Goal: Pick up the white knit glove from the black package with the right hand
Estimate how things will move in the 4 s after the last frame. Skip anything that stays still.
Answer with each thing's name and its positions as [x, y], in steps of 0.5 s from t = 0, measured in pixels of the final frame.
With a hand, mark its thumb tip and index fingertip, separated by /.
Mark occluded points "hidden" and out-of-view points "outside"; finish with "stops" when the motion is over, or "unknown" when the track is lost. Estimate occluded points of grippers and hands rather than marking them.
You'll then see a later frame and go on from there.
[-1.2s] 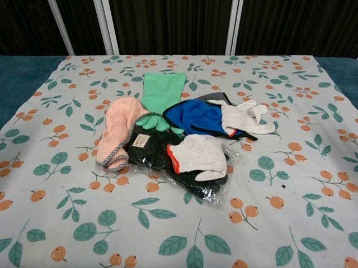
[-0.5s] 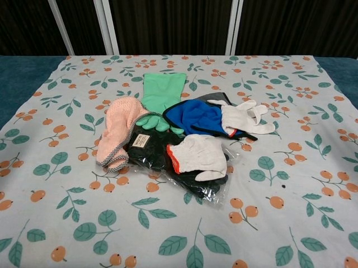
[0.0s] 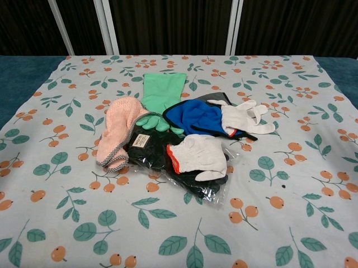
white knit glove with red cuff: [199, 156] [199, 156] [199, 156] [199, 156] [199, 157] [204, 157] [218, 144] [227, 116] [253, 39]
five-fingered robot hand: outside [346, 131]/[313, 61] [284, 140]/[251, 79] [245, 157]/[212, 105] [226, 172]/[198, 128] [218, 174]/[200, 143] [227, 150]/[215, 135] [235, 118]/[227, 103] [261, 41]/[262, 18]

